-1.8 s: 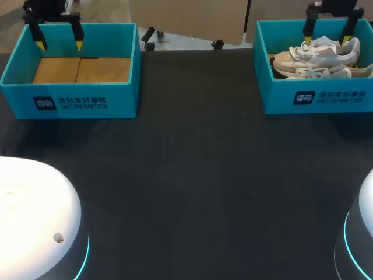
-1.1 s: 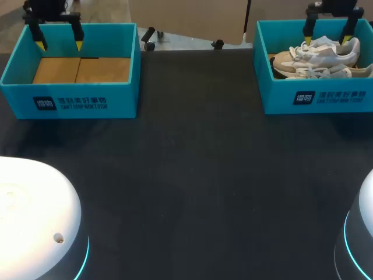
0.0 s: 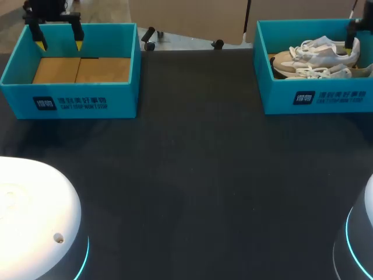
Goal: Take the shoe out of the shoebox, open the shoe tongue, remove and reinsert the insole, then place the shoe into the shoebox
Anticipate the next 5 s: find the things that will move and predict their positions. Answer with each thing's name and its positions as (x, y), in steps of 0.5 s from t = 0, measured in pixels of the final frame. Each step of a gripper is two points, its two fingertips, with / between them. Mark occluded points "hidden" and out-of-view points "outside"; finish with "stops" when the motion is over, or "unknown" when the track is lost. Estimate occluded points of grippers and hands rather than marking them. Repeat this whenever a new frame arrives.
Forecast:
white sneaker: (331, 81) (331, 81) (331, 81) (331, 81) (331, 81) (331, 81) (331, 78) (330, 75) (333, 65) (336, 49) (337, 36)
robot's right gripper: (351, 55)/outside (353, 58)/outside (360, 61)/outside (363, 69)/outside (366, 75)/outside (365, 80)/outside (366, 84)/outside outside outside outside outside

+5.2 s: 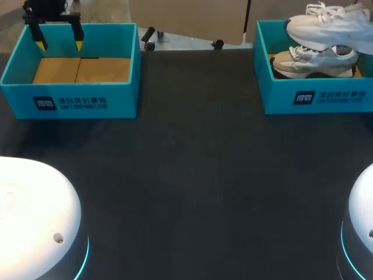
white sneaker: (337, 32) (337, 32) (324, 29) (306, 38) (281, 59) (255, 83) (232, 109) (217, 132) (215, 138) (208, 143) (203, 162)
robot's right gripper: outside outside outside (364, 37)/(369, 36) (337, 54)/(342, 53) (315, 78)/(319, 77) (295, 103)/(300, 102) (282, 128)/(287, 127) (283, 131)/(288, 130) (271, 136)/(276, 135) (261, 155)/(265, 154)

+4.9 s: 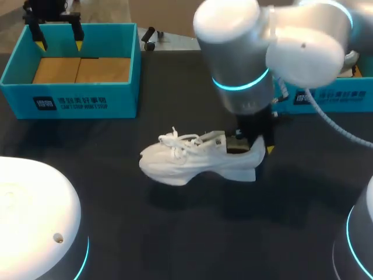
white sneaker: (203, 159) (205, 173) (204, 178) stops
robot's right gripper: (263, 152)/(268, 151) (261, 164)/(265, 164) (257, 172)/(261, 171) (254, 177)/(266, 175) (237, 171)/(267, 161) (230, 161)/(257, 143) (230, 159)/(248, 135) (239, 161)/(243, 136) (245, 159)/(249, 134) (264, 168)/(263, 141) (266, 170)/(265, 143)

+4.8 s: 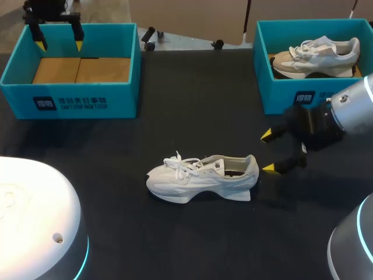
robot's left gripper: (48, 49)/(78, 48) (48, 49)/(78, 48) (48, 49)/(78, 48) (48, 49)/(78, 48) (48, 49)/(78, 48) (48, 49)/(78, 48) (48, 49)/(78, 48) (48, 49)/(78, 48) (49, 48)/(79, 48) (64, 46)/(96, 46) (89, 60)/(122, 60)
robot's right gripper: (265, 170)/(264, 143) (269, 173)/(267, 145) (276, 187)/(274, 158) (277, 191)/(277, 163) (261, 192)/(263, 166) (250, 192)/(252, 166) (238, 193)/(239, 167) (234, 192)/(235, 170) stops

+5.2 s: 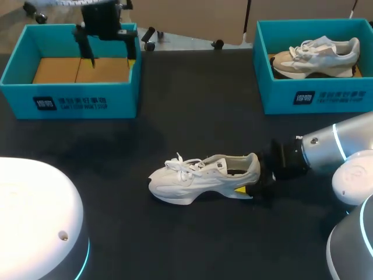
robot's left gripper: (96, 66)/(129, 66) (99, 68)/(132, 70) (111, 91)/(145, 93) (132, 119)/(166, 117) (159, 142)/(192, 141) (181, 151)/(215, 153) (199, 156)/(231, 160) (197, 162)/(228, 167) (186, 163)/(217, 169) (183, 162)/(196, 164) (170, 166)/(172, 166)

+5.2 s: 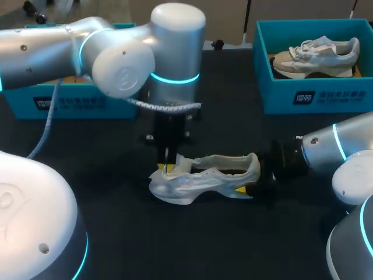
robot's left gripper: (165, 170)/(166, 170) (157, 181)/(162, 182) (153, 168)/(183, 171) (164, 146)/(192, 157) (190, 133)/(200, 144) (220, 145)/(220, 145) (218, 144)/(218, 144) (219, 150)/(219, 150) (227, 156)/(227, 156) (226, 166)/(226, 167) (226, 176)/(226, 176)

